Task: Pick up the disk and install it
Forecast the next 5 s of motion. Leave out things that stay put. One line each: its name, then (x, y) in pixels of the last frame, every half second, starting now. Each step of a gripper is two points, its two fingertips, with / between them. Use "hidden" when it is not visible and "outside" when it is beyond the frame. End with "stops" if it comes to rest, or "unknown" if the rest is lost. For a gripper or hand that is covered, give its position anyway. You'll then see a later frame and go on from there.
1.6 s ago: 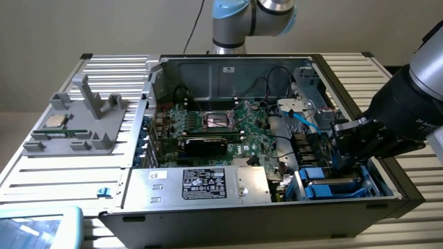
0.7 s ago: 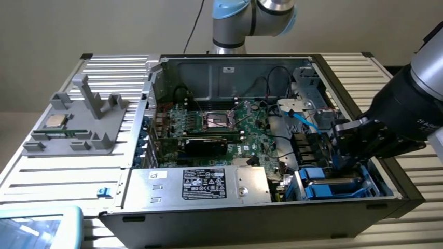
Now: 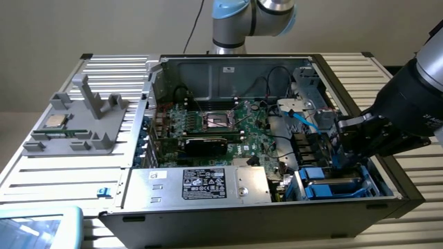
gripper: (350, 162)/(350, 162) (353, 161)/(353, 161) (357, 163)/(358, 163) (357, 164)/(358, 164) (357, 165)/(357, 165) (356, 167)/(357, 167) (356, 167)/(356, 167) (356, 167)/(356, 167) (362, 160)/(362, 160) (360, 155)/(361, 155) (350, 152)/(350, 152)

